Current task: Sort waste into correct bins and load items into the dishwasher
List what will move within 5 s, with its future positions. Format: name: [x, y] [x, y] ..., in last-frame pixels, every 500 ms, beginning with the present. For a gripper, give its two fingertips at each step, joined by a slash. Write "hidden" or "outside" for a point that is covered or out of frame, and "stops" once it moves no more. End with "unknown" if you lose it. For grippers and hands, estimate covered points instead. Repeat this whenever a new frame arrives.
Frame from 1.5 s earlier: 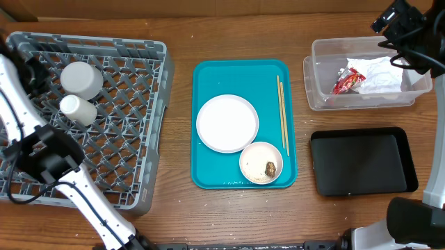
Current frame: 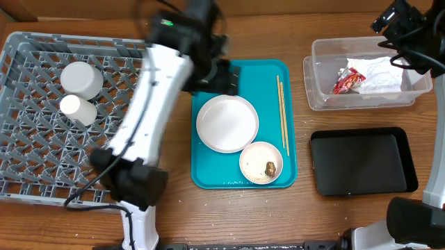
white round plate: [227, 124] [226, 123] [225, 122] [218, 99] [121, 68] [115, 56] [111, 61] [112, 69] [112, 79] stops
robot's left gripper: [210, 91]/[242, 94] [252, 103]/[271, 104] [253, 121]/[259, 121] [247, 92]/[247, 92] [152, 47]/[153, 47] [124, 51]/[124, 51] [109, 58]/[109, 58] [114, 58]/[114, 58] [106, 67]/[111, 62] [76, 62]/[88, 50] [123, 37]/[141, 31]

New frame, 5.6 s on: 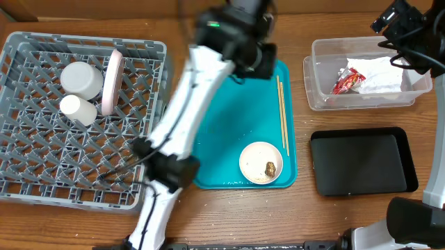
wooden chopstick: [281, 112] [281, 112] [281, 112] [281, 112] [281, 112] [281, 112] [277, 111] [257, 104] [201, 86] [151, 87] [147, 98]
robot's left gripper: [259, 71]/[271, 71] [272, 92]/[282, 92] [276, 93]/[285, 93] [274, 95]/[283, 95] [277, 93]/[285, 93] [275, 98]/[283, 98] [274, 100]/[277, 100] [264, 99]/[264, 99] [200, 61]/[200, 61] [151, 68]/[151, 68] [144, 67]/[155, 67]

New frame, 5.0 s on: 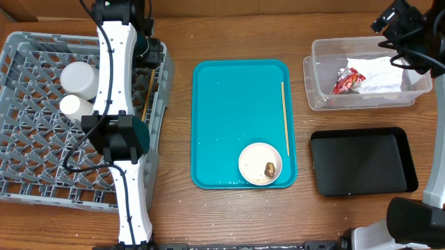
wooden chopstick: [285, 119] [285, 119] [285, 119] [285, 119] [285, 119] [280, 118] [256, 106] [184, 76] [147, 92] [147, 99] [147, 99]
robot's left gripper: [144, 67]/[155, 67] [185, 45]/[188, 45] [265, 78]/[279, 77] [281, 109]/[292, 109] [278, 107]/[287, 107] [282, 107]/[282, 107] [269, 86]/[269, 86] [177, 42]/[177, 42] [146, 69]/[146, 69] [138, 74]/[164, 78] [147, 44]/[177, 44]

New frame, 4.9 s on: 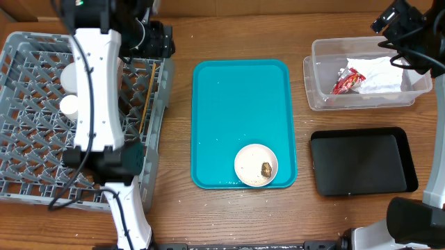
robot's left gripper: [148, 48]/[176, 48] [81, 56]/[126, 41] [27, 74]/[67, 46] [41, 73]/[71, 46] [174, 45]/[174, 45] [192, 62]/[192, 62] [171, 69]/[171, 69] [165, 70]/[165, 70] [161, 53]/[171, 53] [140, 25]/[178, 19] outside/[34, 25]
robot's right gripper: [378, 22]/[411, 50] [378, 23]/[411, 51] [351, 31]/[378, 59] [240, 98]/[276, 106] [271, 74]/[306, 90] [312, 65]/[344, 88] [312, 65]/[344, 88] [312, 65]/[344, 88] [312, 66]/[344, 89] [299, 78]/[332, 98] [235, 129]/[273, 136]

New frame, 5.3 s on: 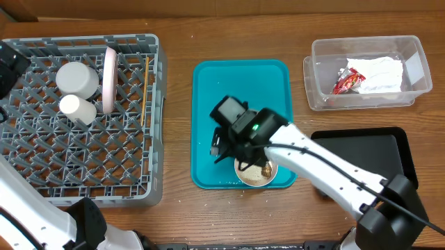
small white bowl: [256, 165] [256, 165] [256, 166] [270, 161] [307, 148] [344, 135] [350, 135] [349, 139] [351, 141] [357, 141] [360, 135]
brown food scrap: [266, 169] [266, 169] [265, 171] [278, 167] [313, 155] [348, 143] hidden hidden hidden [369, 178] [370, 181]
white rice grains: [254, 169] [254, 169] [254, 169] [269, 165] [305, 151] [342, 137] [353, 144] [358, 155] [360, 162] stops
robot's left gripper: outside/[19, 57] [6, 108]/[35, 69] stops
robot's right gripper: [217, 151]/[249, 158] [222, 166]/[241, 169] [228, 167]/[238, 168] [236, 165]/[236, 165] [270, 148]/[270, 148] [329, 124]/[329, 124] [338, 136]/[338, 136] [350, 132]/[350, 132] [349, 130]/[349, 130] [362, 128]/[362, 128] [368, 122]/[368, 122]

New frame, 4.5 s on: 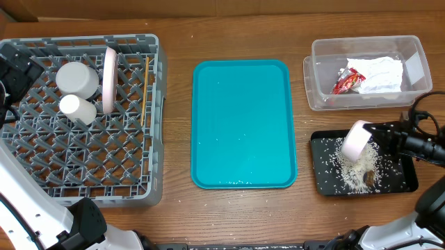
small white bowl: [357, 141] [360, 135] [363, 131] [366, 127] [365, 129] [364, 131] [342, 134] [302, 134] [262, 134] [238, 134] [238, 134]
robot's right gripper: [362, 128]/[362, 128] [368, 122]/[368, 122] [373, 116]/[373, 116] [375, 118]/[375, 118] [378, 113]/[378, 113] [376, 116]/[376, 116] [358, 116]/[358, 116] [307, 94]/[307, 94] [226, 121]/[226, 121] [219, 123]/[247, 129] [361, 51]/[395, 78]

